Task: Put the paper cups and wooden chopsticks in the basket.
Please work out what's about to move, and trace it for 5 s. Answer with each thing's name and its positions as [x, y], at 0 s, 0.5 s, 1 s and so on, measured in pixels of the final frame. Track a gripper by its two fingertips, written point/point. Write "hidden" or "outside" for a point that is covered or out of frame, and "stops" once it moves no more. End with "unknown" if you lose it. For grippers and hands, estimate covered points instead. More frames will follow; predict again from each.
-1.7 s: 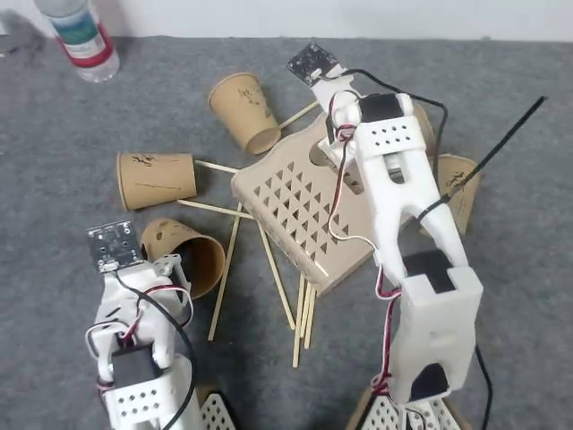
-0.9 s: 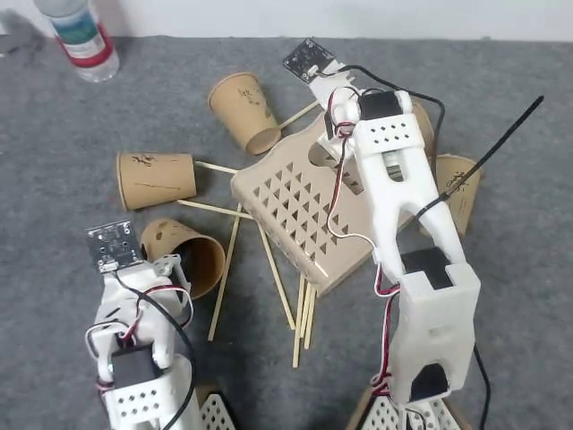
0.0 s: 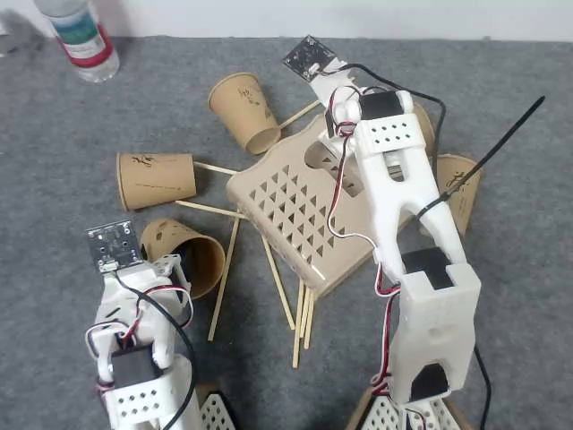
beige plastic basket: [312, 202] [322, 189] [332, 176] [329, 160] [304, 142] [299, 138] stops
brown paper cup: [244, 113] [244, 113] [244, 113] [231, 102] [196, 75] stops
brown paper cup: [399, 131] hidden hidden hidden [398, 115] stops
wooden chopstick: [267, 181] [268, 184] [269, 187] [269, 182] [268, 166] stops
wooden chopstick: [297, 116] [297, 116] [297, 116] [293, 109] [283, 93] stops
right gripper: [344, 168]/[365, 150] [355, 155]/[375, 139] [366, 142]/[385, 128] [411, 162]/[430, 152] [509, 232]/[528, 228] [544, 281]/[561, 285] [546, 299]/[560, 303] [546, 302]/[559, 305] stops

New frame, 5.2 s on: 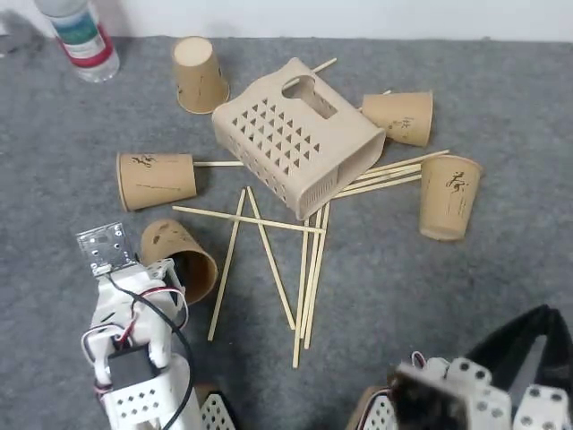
right gripper: [544, 305]/[557, 309] [540, 313]/[552, 317] [538, 318]/[550, 322] [539, 318]/[550, 322] [539, 317]/[550, 322] [528, 312]/[540, 316] [501, 297]/[515, 300] [475, 283]/[490, 285] [458, 274]/[475, 274] [457, 272]/[475, 272] [465, 232]/[509, 230]

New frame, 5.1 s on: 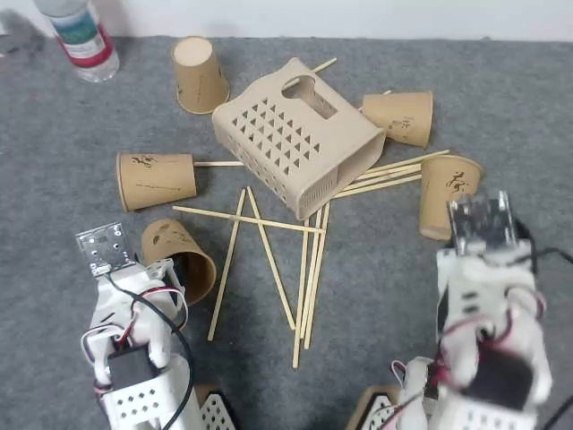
beige plastic basket: [299, 138] [299, 138] [299, 138] [299, 138] [300, 137] [303, 144] [310, 163] [317, 183] [323, 175] [324, 189] [340, 238]
wooden chopstick: [249, 220] [249, 220] [249, 220] [249, 220] [249, 220] [249, 222] [249, 225] [250, 229] [250, 225] [250, 237] [250, 241]
wooden chopstick: [268, 162] [268, 162] [268, 162] [268, 162] [269, 162] [270, 167] [271, 180] [272, 194] stops
right gripper: [467, 222]/[517, 219] [398, 170]/[441, 148] [351, 138]/[388, 115] [303, 115]/[337, 91] [307, 111]/[336, 90] [315, 118]/[340, 99] [329, 140]/[352, 122] [344, 162]/[364, 145] [349, 152]/[367, 137] [350, 167]/[368, 152] [362, 200]/[380, 184]

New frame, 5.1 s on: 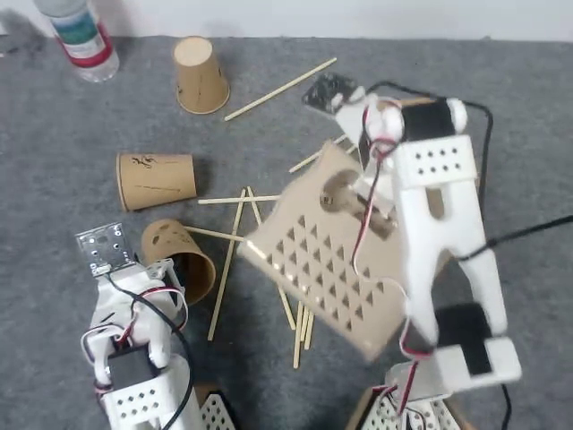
beige plastic basket: [344, 249] [337, 263] [321, 254] [321, 248] [323, 242] [323, 243] [323, 244] [326, 236] [314, 204] [303, 172] [300, 182]
brown paper cup: [178, 261] [179, 260] [181, 260] [201, 262] [203, 261] [203, 261] [203, 261] [199, 262] [194, 267] [190, 271] [163, 294]
left gripper: [136, 254]/[180, 255] [136, 254]/[183, 254] [134, 254]/[190, 251] [107, 213]/[184, 216] [162, 186]/[244, 223] [222, 177]/[283, 186] [278, 199]/[337, 228] [297, 213]/[321, 233] [295, 200]/[315, 217] [294, 186]/[309, 201] [290, 190]/[304, 205]
right gripper: [365, 206]/[383, 191] [360, 227]/[378, 213] [347, 226]/[365, 213] [370, 208]/[386, 201] [380, 199]/[396, 194] [380, 199]/[396, 194] [380, 199]/[396, 194] [383, 203]/[406, 199] [364, 220]/[397, 204] [345, 237]/[388, 210] [377, 233]/[425, 212]

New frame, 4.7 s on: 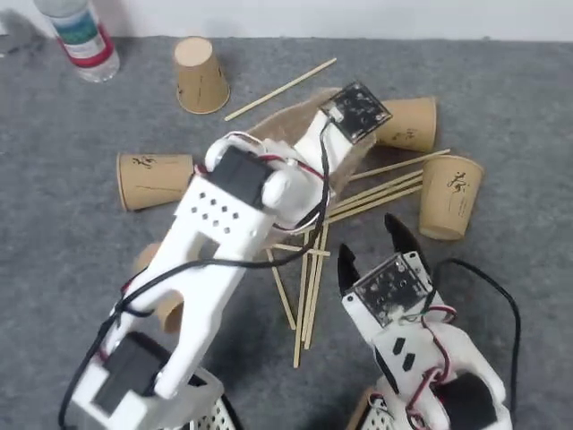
beige plastic basket: [298, 168] [301, 191] [336, 224] [380, 241] [391, 232] [384, 237] stops
brown paper cup: [172, 287] [158, 298] stops
wooden chopstick: [254, 243] [254, 253] [250, 258] [247, 258] [246, 258] [247, 252] [250, 242] stops
left gripper: [290, 181]/[304, 195] [291, 196]/[304, 211] [325, 221]/[335, 236] [369, 236]/[376, 252] [376, 225]/[383, 242] [363, 213]/[380, 249] [291, 179]/[337, 222] [112, 115]/[191, 111] [104, 77]/[168, 72] [138, 55]/[193, 50] [154, 59]/[204, 55]
right gripper: [343, 244]/[387, 213] [399, 225]/[450, 211] [450, 221]/[505, 221] [489, 221]/[544, 232] [506, 218]/[560, 233] [510, 217]/[565, 233] [500, 213]/[556, 227] [477, 204]/[534, 211] [464, 214]/[517, 218] [461, 216]/[512, 220] [461, 217]/[512, 221]

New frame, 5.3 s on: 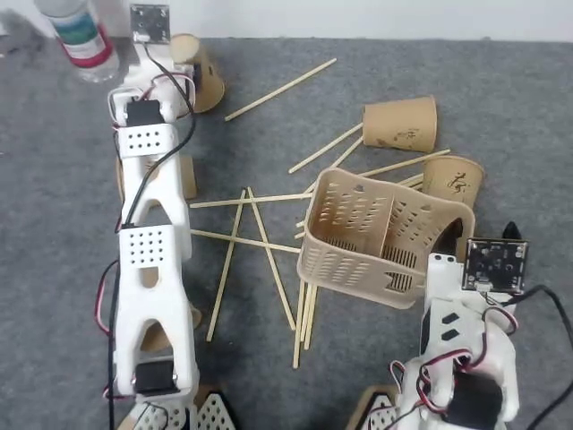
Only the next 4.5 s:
brown paper cup: [193, 74] [193, 77] [192, 78] [189, 85] [167, 114] [138, 119] [137, 121] [121, 143] [65, 196] [42, 209]
brown paper cup: [156, 180] [156, 180] [156, 180] [156, 180] [156, 181] [156, 183] [156, 183] [156, 189] [153, 207] [147, 200]
wooden chopstick: [266, 199] [266, 199] [266, 199] [266, 199] [266, 199] [266, 199] [266, 199] [265, 196] [261, 185] [261, 185]
left gripper: [152, 68]/[199, 65] [150, 95]/[189, 115] [112, 43]/[162, 28] [132, 69]/[178, 71] [120, 111]/[160, 130] [73, 69]/[116, 76] [124, 71]/[170, 72] [115, 109]/[159, 115] [61, 157]/[98, 156] [10, 161]/[24, 151]

